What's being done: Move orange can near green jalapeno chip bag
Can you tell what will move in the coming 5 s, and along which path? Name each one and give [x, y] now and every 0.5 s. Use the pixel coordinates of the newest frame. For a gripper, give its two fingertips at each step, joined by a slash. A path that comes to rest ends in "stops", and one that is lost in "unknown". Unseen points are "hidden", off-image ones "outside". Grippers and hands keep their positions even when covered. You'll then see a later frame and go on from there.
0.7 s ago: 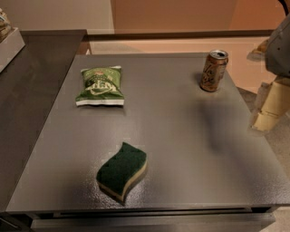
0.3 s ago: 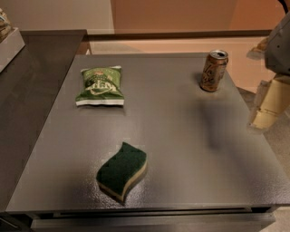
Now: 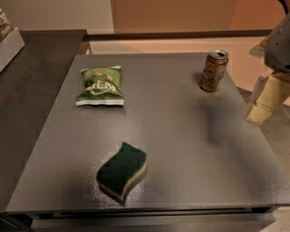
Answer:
orange soda can: [214, 71] [214, 71] [214, 71] [214, 71] [214, 71] [214, 71] [212, 70] [209, 67] [207, 65] [190, 57] [172, 58]
robot gripper with beige fingers: [251, 123]/[252, 53] [239, 110]/[251, 48] [231, 97]/[253, 43] [226, 86]/[250, 43] [218, 80]/[240, 46] [209, 77]/[225, 52] [204, 74]/[218, 54] [202, 71]/[213, 54] [199, 68]/[209, 54] [183, 62]/[193, 47] [166, 64]/[175, 47]

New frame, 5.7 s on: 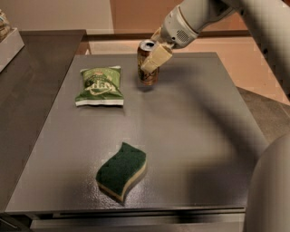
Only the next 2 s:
orange soda can: [148, 63] [143, 68] [138, 73] [134, 76] [133, 76]
robot gripper with beige fingers: [144, 69]/[150, 48] [140, 74]/[145, 53] [135, 78]/[140, 57] [131, 81]/[136, 59] [130, 82]/[136, 56]

